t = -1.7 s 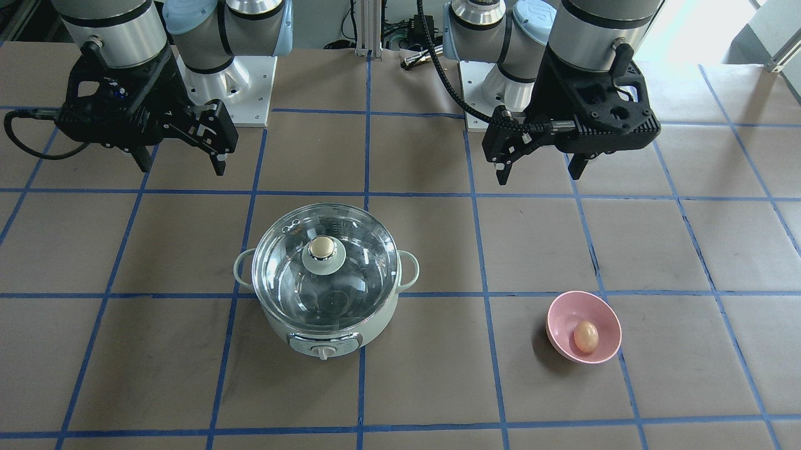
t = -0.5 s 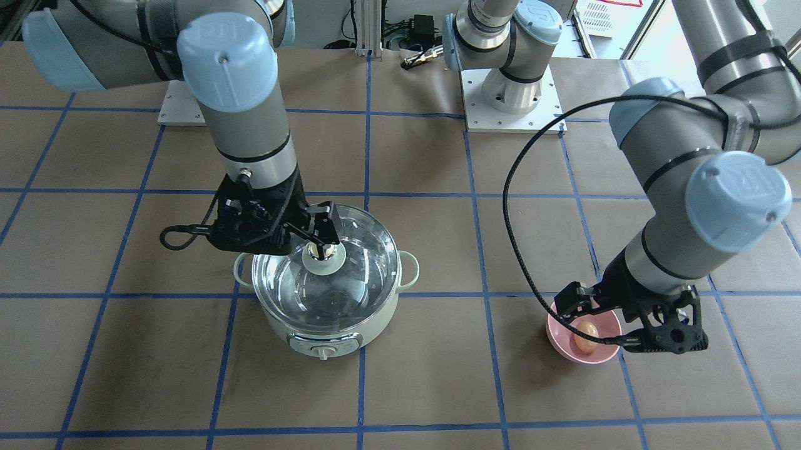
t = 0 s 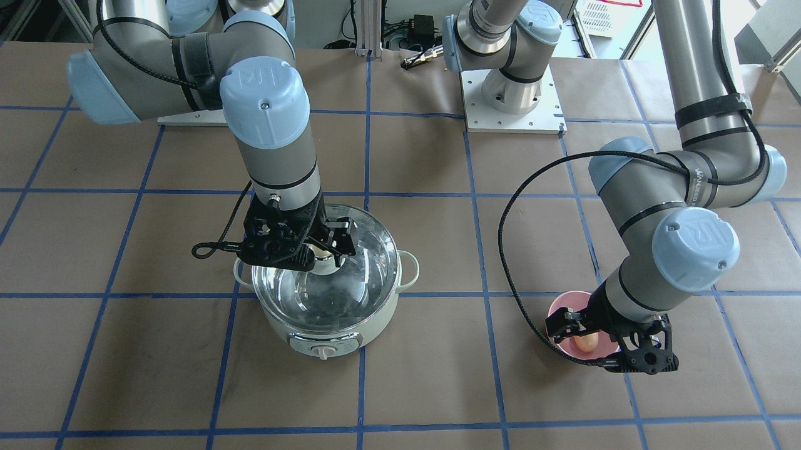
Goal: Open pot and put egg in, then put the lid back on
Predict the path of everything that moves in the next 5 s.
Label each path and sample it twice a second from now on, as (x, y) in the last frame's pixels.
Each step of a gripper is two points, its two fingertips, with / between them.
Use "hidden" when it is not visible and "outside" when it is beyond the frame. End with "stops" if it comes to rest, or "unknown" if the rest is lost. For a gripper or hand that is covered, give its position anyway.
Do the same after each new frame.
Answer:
glass pot lid: (325, 265) (325, 265) (310, 258) (291, 250) (256, 245) (190, 247) (132, 249) stops
brown egg: (586, 336) (586, 336) (586, 336) (586, 336) (586, 336) (586, 336) (586, 336) (585, 337) (583, 338) (577, 333) (553, 306)
robot's left gripper: (612, 336)/(562, 338) (614, 324)/(569, 328) (607, 322)/(563, 327) (604, 327)/(561, 332) (600, 329)/(558, 333) (594, 331)/(555, 334) (591, 333)/(555, 335) (585, 335)/(560, 335) (585, 335)/(563, 335) (591, 328)/(569, 328) (599, 302)/(575, 302)
robot's right gripper: (338, 262)/(283, 255) (343, 255)/(291, 251) (332, 254)/(303, 252) (333, 245)/(304, 244) (246, 228)/(213, 226) (151, 228)/(115, 228) (138, 230)/(101, 232) stops

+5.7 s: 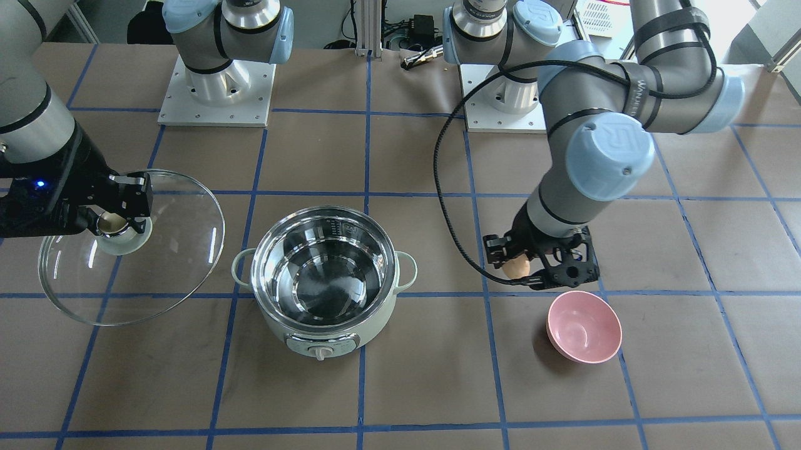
glass pot lid: (133, 248) (124, 248) (116, 249) (115, 249) (114, 249) (116, 249) (122, 248) (144, 248) (188, 248) (238, 253) (293, 267)
brown egg: (517, 266) (429, 259) (344, 252) (331, 266) (323, 275) hidden hidden (329, 278) stops
robot's left gripper: (525, 261)/(500, 265) (418, 246)/(391, 250) (355, 256)/(329, 261) (342, 272)/(317, 277) (340, 274)/(314, 279) (343, 270)/(307, 278) (349, 254)/(299, 263) (380, 194)/(324, 205) (412, 170)/(352, 174) (539, 154)/(474, 153) (579, 157)/(513, 157)
robot's right gripper: (140, 228)/(103, 231) (139, 229)/(102, 231) (124, 230)/(87, 231) (121, 231)/(84, 231) (122, 231)/(85, 231) (123, 231)/(86, 230) (125, 230)/(88, 229) (151, 230)/(115, 227) (194, 230)/(160, 225) (257, 238)/(225, 232) (324, 261)/(295, 254)

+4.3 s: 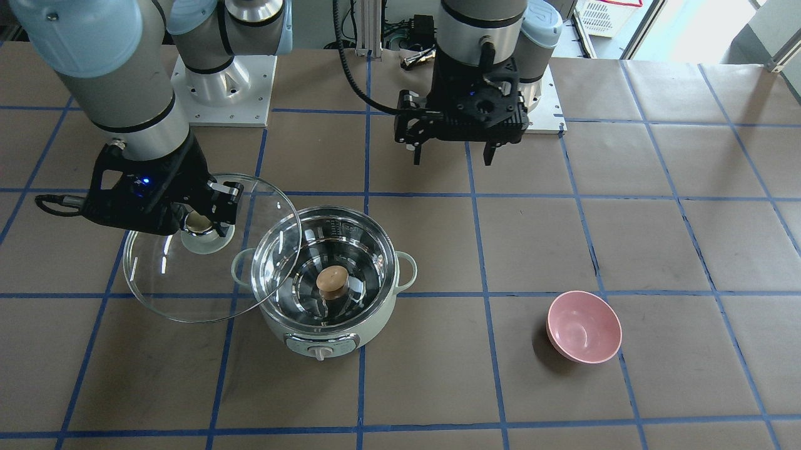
glass pot lid: (213, 248) (268, 261) (310, 270) (316, 269) (321, 268) stops
robot's left gripper: (484, 161)/(420, 161) (573, 154)/(507, 154) (581, 160)/(515, 159) (582, 156)/(515, 155) stops
robot's right gripper: (223, 231)/(190, 226) (303, 249)/(272, 243) (331, 265)/(302, 259) (330, 260)/(302, 253) (331, 258)/(303, 251) (333, 257)/(305, 250) (337, 254)/(309, 248) (335, 254)/(308, 248) (337, 255)/(307, 248) (345, 256)/(293, 244) (318, 254)/(262, 245)

